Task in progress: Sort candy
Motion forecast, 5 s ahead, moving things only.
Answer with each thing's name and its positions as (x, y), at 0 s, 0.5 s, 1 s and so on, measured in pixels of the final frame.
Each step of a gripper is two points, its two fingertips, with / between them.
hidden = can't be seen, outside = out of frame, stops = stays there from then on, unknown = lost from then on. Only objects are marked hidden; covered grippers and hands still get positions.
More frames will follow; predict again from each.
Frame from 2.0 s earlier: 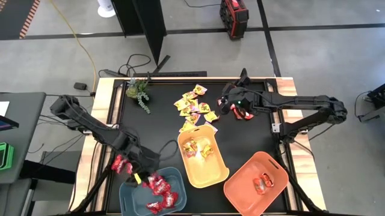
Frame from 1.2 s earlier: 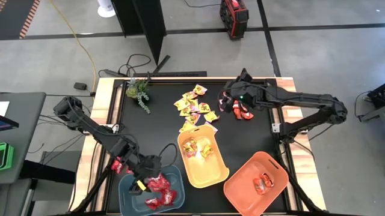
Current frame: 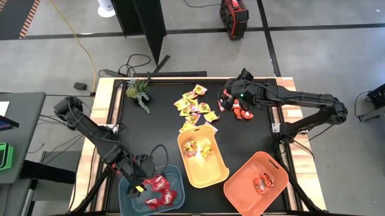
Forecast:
robot's left gripper: (149, 178)/(146, 191) (146, 172)/(142, 185) (157, 152)/(156, 165) (158, 121)/(162, 133) (153, 118)/(157, 129) (149, 112)/(154, 123) stops
robot's right gripper: (221, 91)/(230, 79) (221, 90)/(230, 78) (231, 100)/(240, 90) (239, 109)/(246, 101) (237, 120)/(243, 111) (237, 123)/(242, 115) (238, 120)/(240, 117) (238, 118)/(238, 118) (238, 122)/(238, 122) (233, 121)/(238, 116) (232, 120)/(242, 116)

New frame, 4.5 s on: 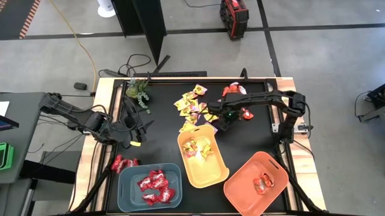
orange candy: (238, 113) hidden hidden hidden hidden hidden (262, 171) (257, 177) (251, 184) (249, 187) (249, 187)
robot's left gripper: (150, 109)/(154, 120) (150, 109)/(154, 120) (150, 109)/(154, 120) (150, 109)/(154, 120) (150, 109)/(154, 120) (152, 110)/(156, 121) (152, 110)/(157, 122) (152, 106)/(157, 117) (153, 111)/(157, 121) (132, 133)/(134, 142) (121, 145)/(123, 154)
robot's right gripper: (233, 121)/(238, 116) (232, 120)/(242, 116) (233, 118)/(243, 114) (235, 119)/(240, 117) (236, 119)/(236, 119) (233, 122)/(233, 122) (261, 165)/(261, 165) (264, 173)/(267, 170) (251, 170)/(256, 159) (237, 140)/(239, 129) (218, 119)/(221, 108)

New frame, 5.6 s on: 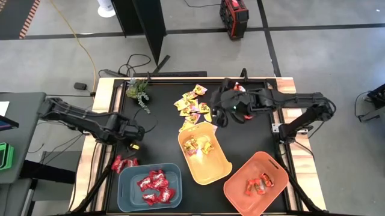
yellow candy: (182, 104) (182, 104) (182, 104) (182, 104) (182, 104) (182, 104) (182, 104) (183, 103) (185, 102) (190, 129) (194, 138)
robot's left gripper: (131, 143)/(133, 149) (153, 131)/(155, 138) (166, 113)/(167, 119) (175, 100)/(176, 106) (179, 101)/(182, 109) (179, 101)/(184, 108) (178, 104)/(183, 111) (181, 107)/(181, 107) (176, 98)/(176, 98) (184, 130)/(184, 130) (191, 138)/(191, 139)
robot's right gripper: (206, 104)/(209, 93) (225, 85)/(231, 77) (237, 87)/(243, 80) (243, 103)/(249, 97) (240, 105)/(244, 98) (237, 108)/(241, 101) (234, 111)/(238, 103) (233, 111)/(238, 103) (232, 110)/(236, 102) (229, 108)/(233, 100) (228, 110)/(233, 102)

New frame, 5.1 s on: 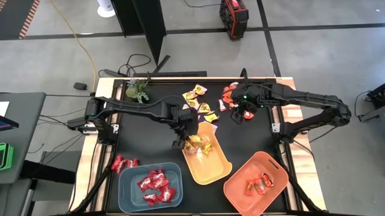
orange candy: (247, 113) (247, 113) (247, 113) (247, 113) hidden hidden hidden hidden hidden (257, 175) (257, 173)
robot's left gripper: (191, 137)/(190, 140) (186, 111)/(186, 122) (169, 102)/(173, 111) (164, 105)/(167, 114) (156, 103)/(159, 112) (154, 104)/(157, 113) (155, 104)/(158, 113) (158, 101)/(162, 110) (158, 101)/(162, 110) (156, 110)/(159, 119) (136, 135)/(138, 144)
robot's right gripper: (228, 110)/(233, 102) (230, 109)/(235, 101) (241, 105)/(247, 98) (248, 115)/(254, 108) (247, 119)/(253, 112) (249, 119)/(250, 118) (255, 126)/(255, 126) (261, 158)/(261, 158) (261, 179)/(264, 171) (251, 172)/(255, 160) (229, 136)/(230, 124)

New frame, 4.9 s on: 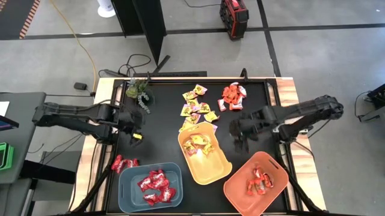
blue bin: (150, 188) (150, 188) (150, 188) (151, 184) (151, 181) (155, 182) (160, 187) stops
red candy: (145, 184) (145, 184) (145, 184) (146, 184) (148, 185) (150, 188) (152, 191) stops
robot's left gripper: (142, 129)/(144, 138) (114, 151)/(117, 160) (116, 155)/(118, 165) (115, 155)/(116, 165) (114, 157)/(114, 162) (112, 156)/(112, 156) (125, 151)/(125, 151) (153, 169)/(152, 170) (141, 153)/(138, 166) (130, 156)/(130, 166) (135, 157)/(134, 167)
robot's right gripper: (233, 144)/(234, 132) (216, 123)/(216, 111) (214, 123)/(214, 111) (214, 127)/(214, 115) (214, 128)/(214, 116) (214, 128)/(214, 116) (214, 128)/(214, 116) (214, 128)/(214, 116) (214, 130)/(214, 117) stops

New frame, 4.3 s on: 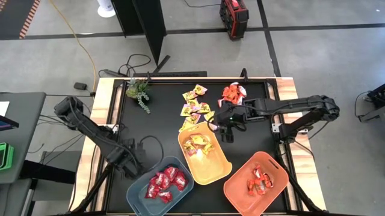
red candy: hidden hidden (140, 156) (145, 157) (141, 171) (141, 187) (150, 199) stops
robot's left gripper: (132, 155)/(131, 166) (132, 156)/(132, 166) (136, 156)/(136, 161) (145, 144)/(145, 144) (137, 172)/(136, 172) (140, 175)/(134, 183) (156, 147)/(154, 159) (160, 128)/(161, 140) (160, 123)/(162, 135) stops
robot's right gripper: (214, 131)/(214, 118) (213, 130)/(215, 119) (213, 128)/(216, 117) (211, 123)/(217, 113) (205, 122)/(212, 115) (201, 125)/(208, 117) (218, 105)/(227, 101) (234, 104)/(244, 102) (235, 113)/(243, 107) (232, 109)/(238, 101) (233, 110)/(239, 102)

